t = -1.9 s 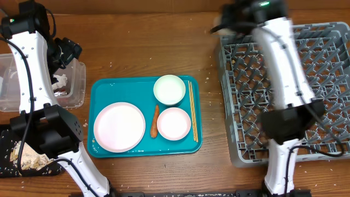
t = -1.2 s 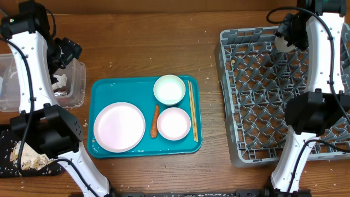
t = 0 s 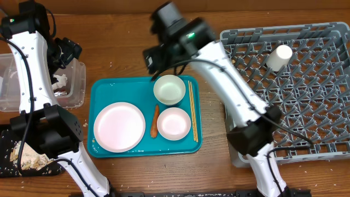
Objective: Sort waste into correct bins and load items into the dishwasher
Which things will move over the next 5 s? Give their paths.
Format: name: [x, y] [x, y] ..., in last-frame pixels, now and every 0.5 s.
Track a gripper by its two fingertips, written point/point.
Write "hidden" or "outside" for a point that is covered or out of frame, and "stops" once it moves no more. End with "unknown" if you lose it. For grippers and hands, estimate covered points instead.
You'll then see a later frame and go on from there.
white bowl: [170, 90] [170, 90] [170, 90] [171, 92] [235, 71] [313, 43] [315, 40] [310, 50] [318, 64] [317, 70] [317, 70]
robot's right gripper: [148, 68]/[172, 62] [149, 94]/[165, 89] [150, 98]/[157, 95] [157, 100]/[158, 99] [176, 57]/[176, 57] [320, 18]/[320, 18] [320, 27]/[320, 27] [315, 41]/[315, 41] [337, 48]/[337, 53] [345, 27]/outside [183, 66]/[208, 66]

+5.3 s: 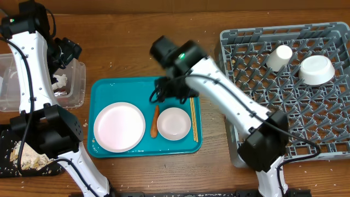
small pink bowl: [174, 124] [174, 124] [178, 125] [180, 123] [180, 122] [180, 123] [179, 124] [176, 93] [287, 53] [278, 67] [281, 68]
robot's right gripper: [162, 100]/[183, 97] [152, 115]/[168, 113] [158, 120]/[170, 119] [166, 121]/[167, 121] [161, 90]/[169, 90] [161, 127]/[172, 125] [164, 131]/[165, 131] [160, 94]/[160, 94] [284, 45]/[285, 45] [281, 61]/[281, 61] [293, 59]/[293, 59]

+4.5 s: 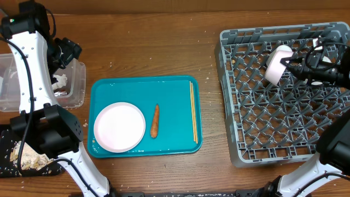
small pink bowl: [278, 67] [281, 68] [284, 69] [287, 75] [291, 83] [294, 90] stops
wooden chopstick: [192, 111] [192, 111] [192, 111] [192, 111] [192, 111] [192, 111] [192, 111] [192, 111] [191, 112] [188, 115] [185, 88]
robot's right gripper: [281, 61]/[281, 61] [293, 59]/[293, 59] [285, 62]/[285, 62] [303, 73]/[305, 78] [300, 51]/[316, 69] [196, 74]/[215, 74] [184, 106]/[193, 105] [185, 112]/[194, 110] [184, 110]/[192, 109] [187, 115]/[187, 115] [188, 81]/[188, 81]

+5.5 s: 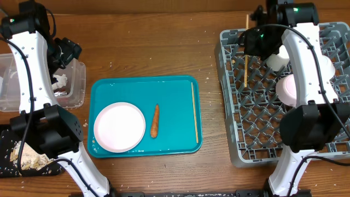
wooden chopstick: [246, 51] [232, 56] hidden hidden hidden hidden hidden hidden hidden hidden hidden
wooden chopstick: [195, 113] [195, 113] [195, 113] [195, 113] [195, 113] [194, 113] [193, 113] [192, 112] [228, 63] [238, 58] [238, 68]
robot's right gripper: [245, 52]/[245, 52] [237, 64]/[247, 64] [217, 60]/[229, 61] [183, 94]/[199, 92] [186, 109]/[200, 108] [181, 108]/[195, 106] [182, 109]/[195, 107] [191, 110]/[191, 110] [225, 48]/[225, 48] [240, 60]/[244, 60] [230, 58]/[247, 60]

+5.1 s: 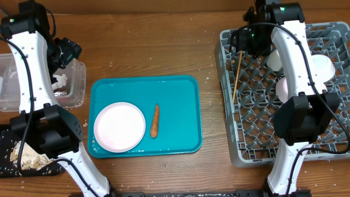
pink plate: [119, 127] [119, 127] [119, 127] [119, 127] [119, 127] [119, 127] [119, 127] [119, 127] [121, 130] [122, 120] [169, 65]
robot's right gripper: [230, 51]/[250, 53] [228, 47]/[246, 49] [222, 53]/[237, 56] [192, 56]/[210, 60] [147, 99]/[174, 95] [145, 96]/[168, 90] [125, 115]/[139, 105] [132, 120]/[143, 112] [141, 120]/[144, 118] [145, 116]/[145, 116] [191, 51]/[191, 51]

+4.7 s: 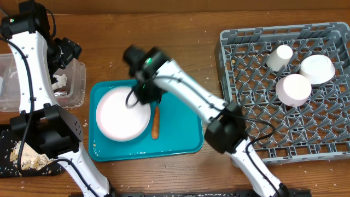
pink plate: [123, 114] [201, 42] [238, 28] [253, 34] [268, 40] [263, 46] [264, 51] [262, 53] [258, 56] [256, 58] [255, 55]
robot's right gripper: [147, 101]/[148, 101] [227, 35]/[227, 35] [300, 27]/[300, 27] [303, 38]/[303, 38] [297, 47]/[297, 47] [290, 55]/[290, 55] [290, 51]/[291, 51] [272, 53]/[277, 53] [248, 39]/[282, 44] [294, 42]/[294, 42] [268, 57]/[268, 57]

